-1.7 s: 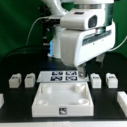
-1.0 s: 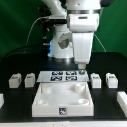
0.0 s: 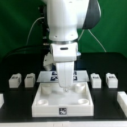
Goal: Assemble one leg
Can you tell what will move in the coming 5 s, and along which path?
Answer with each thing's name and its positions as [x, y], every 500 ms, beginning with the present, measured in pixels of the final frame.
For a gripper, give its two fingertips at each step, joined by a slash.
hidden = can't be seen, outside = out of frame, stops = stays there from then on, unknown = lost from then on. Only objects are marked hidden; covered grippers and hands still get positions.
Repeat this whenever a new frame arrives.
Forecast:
white square tabletop: [63, 100] [63, 101] [64, 102] [65, 102] [82, 106] [95, 109] stops
robot gripper: [66, 93]/[65, 81] [66, 89]/[65, 85] [65, 89]/[65, 87] [66, 89]/[66, 87] [81, 92]/[81, 90] [94, 95]/[93, 93] [94, 98]/[93, 92] [94, 101]/[91, 90] [94, 101]/[91, 89] [98, 97]/[95, 85] [102, 91]/[106, 82]

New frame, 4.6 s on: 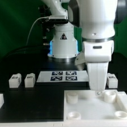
white table leg with tags: [112, 80] [112, 80] [112, 80] [112, 80] [112, 80] [112, 80] [111, 80] [109, 80] stops
robot gripper: [99, 96]/[97, 84] [102, 90]/[108, 81] [106, 83]/[120, 79] [107, 80]/[125, 78] [105, 79]/[122, 78] [105, 80]/[122, 79] [104, 80]/[121, 79] [101, 80]/[118, 79] [102, 80]/[118, 80] [105, 81]/[116, 80] [106, 82]/[115, 80]

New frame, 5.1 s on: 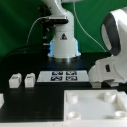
white table leg with tags: [110, 80] [107, 69] [105, 62] [104, 58] [105, 56] [108, 66] [114, 85] [124, 90] [123, 96] [122, 99] [122, 100]
robot gripper: [106, 82]/[115, 80] [105, 69]/[115, 68] [102, 58]/[113, 57] [99, 49]/[112, 47] [98, 43]/[112, 40] [100, 52]/[115, 48] [105, 71]/[121, 67] [116, 76]/[126, 71] [115, 81]/[126, 77] [114, 85]/[126, 80] [110, 87]/[126, 81]

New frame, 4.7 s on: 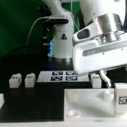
robot gripper: [114, 86]/[126, 82] [108, 87]/[126, 80] [105, 88]/[126, 80] [104, 88]/[126, 81] [103, 88]/[126, 81] [105, 89]/[126, 84] [108, 91]/[126, 87] [111, 94]/[126, 91] [113, 96]/[126, 95] [115, 94]/[126, 97] [115, 93]/[126, 99]

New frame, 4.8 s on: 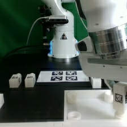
white table leg with tags: [122, 100] [123, 100] [124, 101] [124, 101] [123, 101] [121, 101] [122, 101] [124, 103] stops
robot gripper: [115, 93]/[126, 98] [114, 93]/[126, 100] [113, 93]/[126, 103] [112, 94]/[126, 103] [113, 95]/[126, 101] [113, 96]/[126, 98] [118, 92]/[126, 100] [116, 92]/[126, 106] [109, 94]/[126, 103] [108, 101]/[126, 97] [114, 100]/[126, 98]

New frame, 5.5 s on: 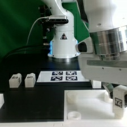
robot gripper: [113, 97]/[126, 101] [118, 96]/[126, 104] [115, 96]/[126, 106] [109, 98]/[126, 104] [108, 100]/[126, 99] [114, 98]/[126, 102] [118, 97]/[125, 106] [114, 94]/[126, 108] [108, 98]/[126, 100] [110, 100]/[126, 98] [111, 98]/[126, 100]

